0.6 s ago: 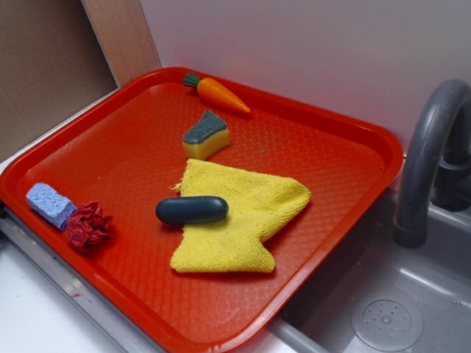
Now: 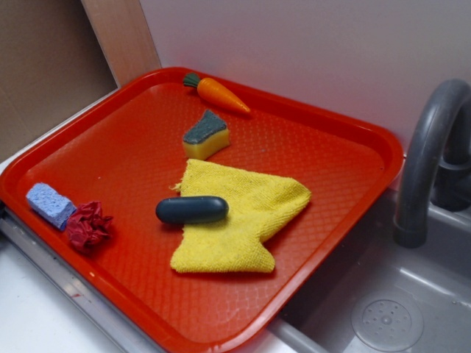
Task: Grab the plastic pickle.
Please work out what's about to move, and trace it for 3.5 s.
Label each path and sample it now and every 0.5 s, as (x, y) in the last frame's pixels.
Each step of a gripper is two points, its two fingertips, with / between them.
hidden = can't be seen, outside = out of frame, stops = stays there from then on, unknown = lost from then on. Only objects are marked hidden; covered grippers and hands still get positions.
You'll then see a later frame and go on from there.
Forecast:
dark green plastic pickle: (192, 210) (192, 210) (192, 210) (192, 210) (192, 209) (187, 202) (135, 135) (68, 43)
robot's right gripper: outside (5, 14)/(9, 44) (102, 63)/(105, 107) (186, 141)/(186, 184) (209, 197)/(206, 240) (216, 209)/(212, 246) (173, 136)/(176, 164) (62, 26)/(80, 38)

